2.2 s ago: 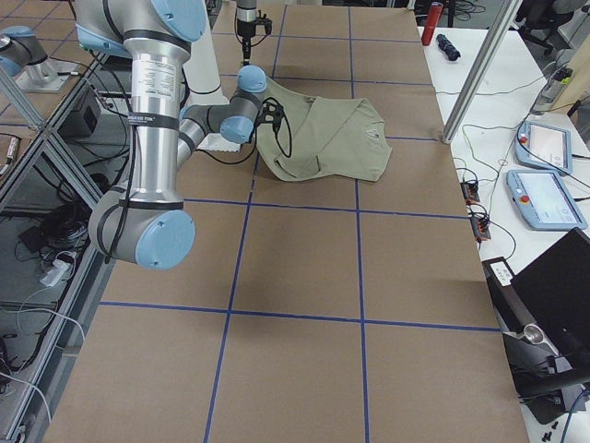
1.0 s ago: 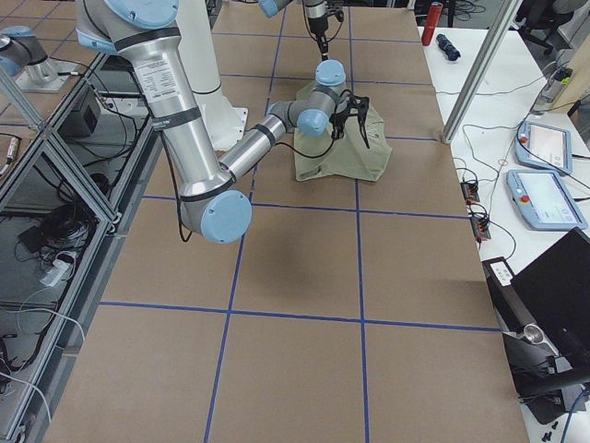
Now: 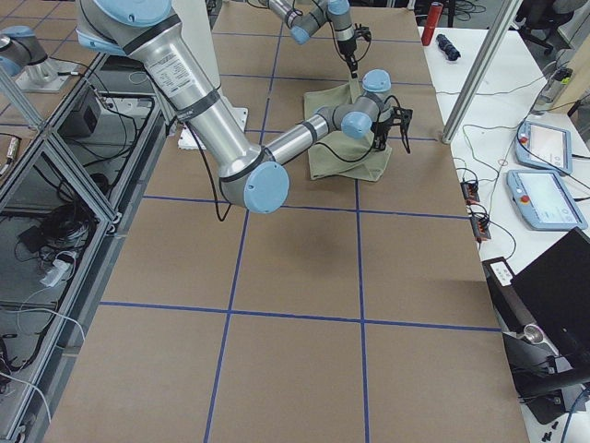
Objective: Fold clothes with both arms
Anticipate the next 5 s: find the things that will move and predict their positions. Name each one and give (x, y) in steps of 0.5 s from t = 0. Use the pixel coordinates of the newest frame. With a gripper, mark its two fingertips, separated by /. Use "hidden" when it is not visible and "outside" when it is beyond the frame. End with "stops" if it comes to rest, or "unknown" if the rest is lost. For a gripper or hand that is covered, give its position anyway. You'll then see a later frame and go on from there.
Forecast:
robot's left gripper: (354, 77)/(354, 78) (360, 83)/(360, 83) (365, 87)/(365, 87) (367, 87)/(367, 87) (367, 86)/(367, 87) (366, 83)/(370, 88) stops
robot's right gripper: (383, 149)/(383, 149) (386, 157)/(386, 157) (386, 159)/(386, 159) (386, 162)/(386, 162) (387, 161)/(386, 162) (388, 155)/(385, 164) (371, 148)/(367, 167) (343, 155)/(339, 175) (333, 162)/(329, 182) (325, 156)/(321, 176) (319, 158)/(315, 176)

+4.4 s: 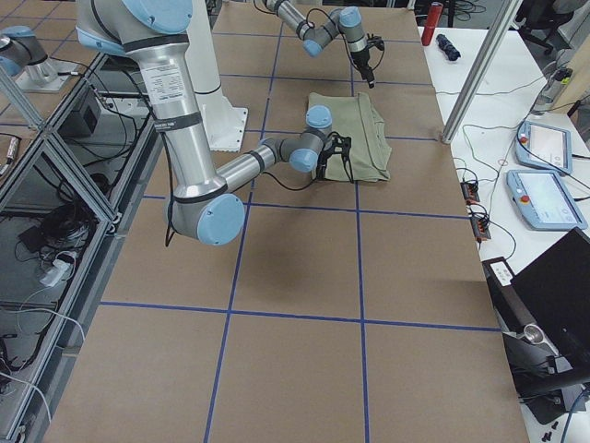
olive green shirt: (348, 138) (348, 138) (348, 138) (348, 138) (348, 138) (340, 142) (317, 154) (294, 167) (287, 170) stops
robot's left gripper: (365, 80)/(371, 88) (365, 80)/(371, 88) (365, 80)/(371, 88) (365, 80)/(371, 88) (365, 81)/(372, 88) (366, 80)/(372, 88) (365, 79)/(372, 87) (364, 80)/(371, 87) (360, 84)/(367, 91) (340, 94)/(346, 100) (308, 105)/(315, 111)
robot's right gripper: (326, 158)/(322, 177) (320, 157)/(315, 175) (318, 162)/(313, 180) (317, 164)/(313, 181) (315, 173)/(315, 175) (310, 175)/(310, 176) (281, 175)/(281, 176) (233, 180)/(233, 181) (215, 168)/(214, 177) (249, 150)/(245, 171) (284, 140)/(279, 162)

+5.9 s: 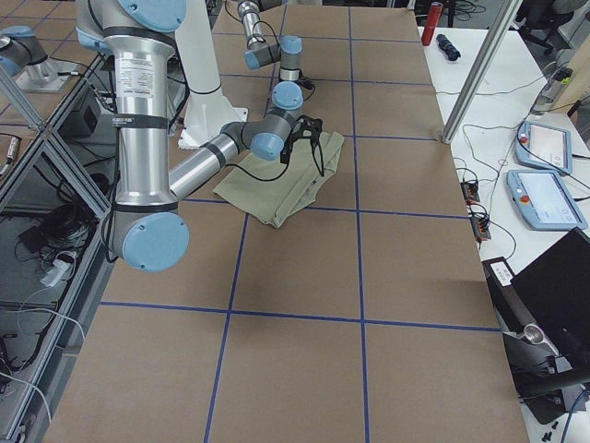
olive green shirt: (285, 171) (285, 171) (285, 171) (288, 168) (301, 158) (314, 148) (328, 141) (343, 137) (350, 136) stops
robot's left gripper: (281, 117)/(291, 124) (280, 119)/(289, 125) (282, 120)/(290, 126) (286, 123)/(287, 124) (298, 118)/(299, 119) (329, 106)/(330, 106) (359, 101)/(360, 102) (385, 106)/(385, 106) (399, 111)/(400, 111) (400, 107)/(404, 111) (396, 98)/(403, 103)
robot's right gripper: (292, 138)/(287, 161) (292, 139)/(287, 161) (293, 139)/(287, 161) (293, 139)/(288, 162) (294, 140)/(289, 162) (297, 140)/(292, 163) (302, 142)/(297, 164) (303, 142)/(297, 164) (303, 141)/(298, 163) (306, 141)/(300, 163) (311, 141)/(306, 163)

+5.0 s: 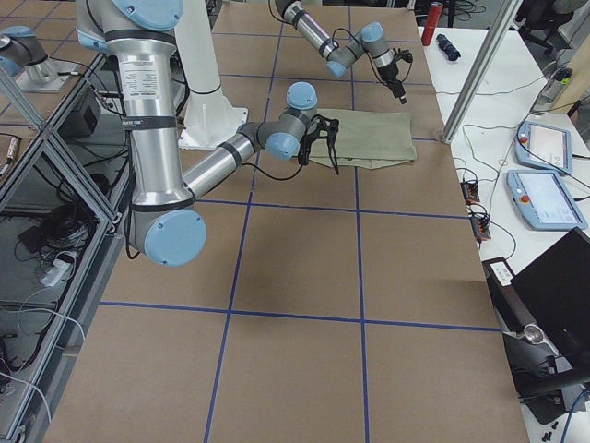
robot's left gripper: (397, 98)/(404, 104) (376, 85)/(380, 91) (358, 67)/(361, 72) (353, 66)/(356, 71) stops
robot's right gripper: (311, 141)/(306, 163) (315, 144)/(312, 164) (316, 139)/(316, 155) (305, 141)/(307, 155) (300, 146)/(303, 160) (298, 150)/(302, 163) (298, 156)/(301, 169) (297, 162)/(301, 175) (309, 149)/(314, 163) (326, 146)/(331, 159) (333, 149)/(339, 162)

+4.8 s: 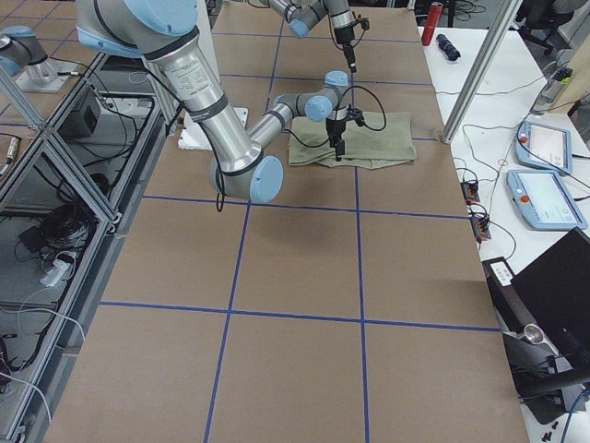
robot's right gripper: (332, 148)/(338, 161) (333, 151)/(339, 164) (333, 156)/(339, 169) (337, 167)/(343, 180) (343, 160)/(350, 175) (358, 150)/(365, 164) (364, 151)/(371, 164) (364, 156)/(371, 169) (363, 160)/(371, 173) (367, 161)/(375, 174) (369, 163)/(377, 176)

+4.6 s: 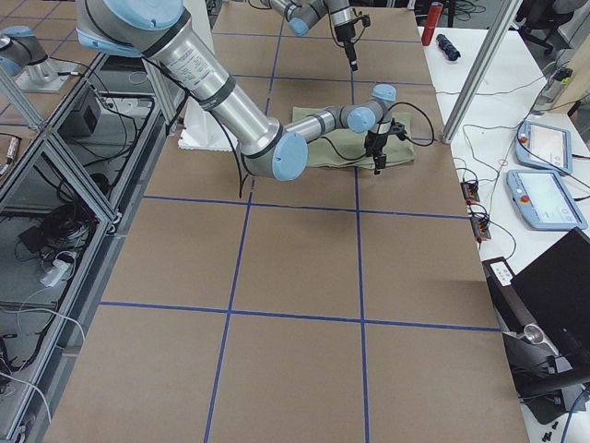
robot's left gripper: (353, 68)/(355, 71) (354, 68)/(356, 71) (354, 67)/(356, 71) (355, 66)/(357, 70) (356, 66)/(358, 69) (356, 66)/(358, 69) (357, 65)/(359, 69) (357, 65)/(359, 68) (357, 65)/(359, 68) (343, 75)/(346, 79) (323, 89)/(329, 93)
robot's right gripper: (368, 161)/(376, 174) (369, 163)/(377, 175) (376, 168)/(383, 181) (383, 161)/(392, 174) (392, 151)/(401, 163) (389, 153)/(399, 164) (391, 158)/(401, 170) (401, 168)/(410, 180) (405, 165)/(413, 178) (391, 151)/(399, 166) (367, 144)/(373, 162)

